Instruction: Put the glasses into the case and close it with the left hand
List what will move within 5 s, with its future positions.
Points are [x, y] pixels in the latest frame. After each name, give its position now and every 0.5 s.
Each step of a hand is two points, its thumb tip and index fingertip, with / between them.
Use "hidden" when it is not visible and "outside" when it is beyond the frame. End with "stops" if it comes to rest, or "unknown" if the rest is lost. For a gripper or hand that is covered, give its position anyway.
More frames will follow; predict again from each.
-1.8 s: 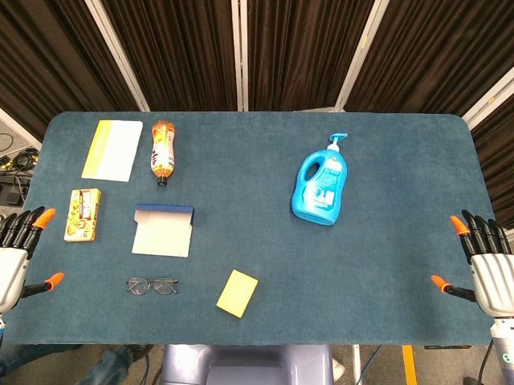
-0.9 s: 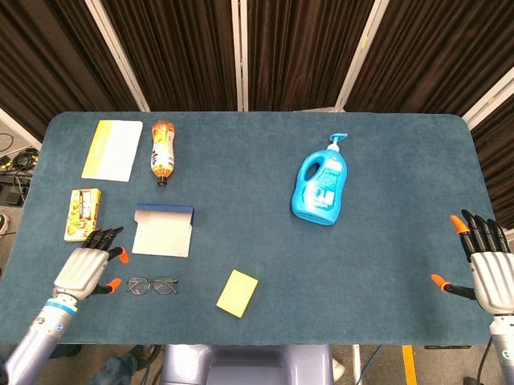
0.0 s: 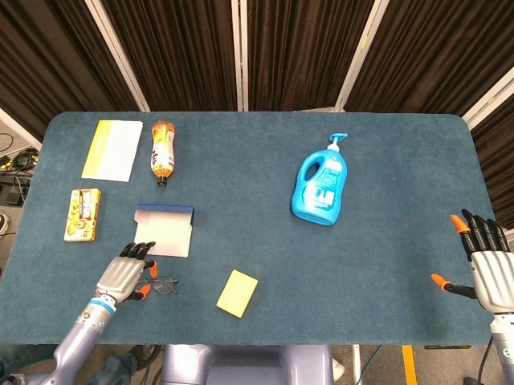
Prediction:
thin-framed glasses: [152, 286] [152, 286] [150, 277] [152, 249] [157, 224] [165, 220] [167, 223] [168, 225] [168, 225] [167, 223] [167, 219]
left hand: [149, 286]/[154, 277] [151, 285]/[153, 282] [149, 278]/[150, 276] [151, 252]/[152, 251] [156, 227]/[157, 225] [164, 222]/[165, 219] [162, 233]/[170, 199] [155, 251]/[168, 214] [154, 261]/[167, 232] [158, 258]/[169, 229] [159, 252]/[171, 222]

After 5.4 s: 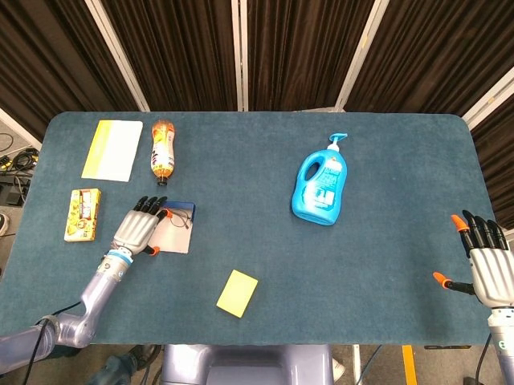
thin-framed glasses: [168, 216] [168, 216] [168, 216] [168, 216] [168, 216] [169, 216] [169, 214] [173, 210] [173, 209] [172, 214] [164, 231]
blue folding glasses case: [164, 226] [164, 226] [164, 226] [164, 226] [164, 226] [164, 226] [164, 224] [167, 217] [169, 213] [169, 216] [161, 229]
left hand: [158, 249]/[171, 217] [150, 255]/[162, 220] [153, 252]/[161, 234] [157, 253]/[165, 239] [159, 253]/[165, 240] [160, 252]/[165, 240] [159, 249]/[166, 237] [158, 240]/[166, 231] [157, 230]/[165, 221] [157, 231]/[162, 227] [146, 240]/[149, 238]

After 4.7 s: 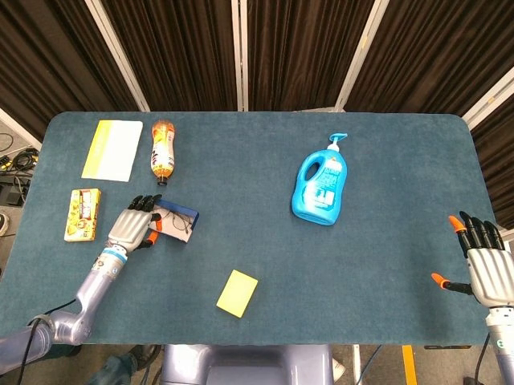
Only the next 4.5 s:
thin-framed glasses: [171, 218] [159, 240] hidden hidden hidden hidden hidden hidden hidden hidden
blue folding glasses case: [169, 218] [157, 236] [154, 246] [154, 249] [154, 249] [154, 249] [152, 252] [151, 249] [154, 246] [154, 246]
left hand: [157, 232]/[159, 230] [139, 245]/[143, 244] [141, 249]/[145, 244] [145, 247]/[153, 237] [148, 244]/[160, 211] [145, 262]/[163, 215] [147, 265]/[159, 237] [149, 260]/[160, 234] [147, 255]/[160, 205] [126, 240]/[129, 183]

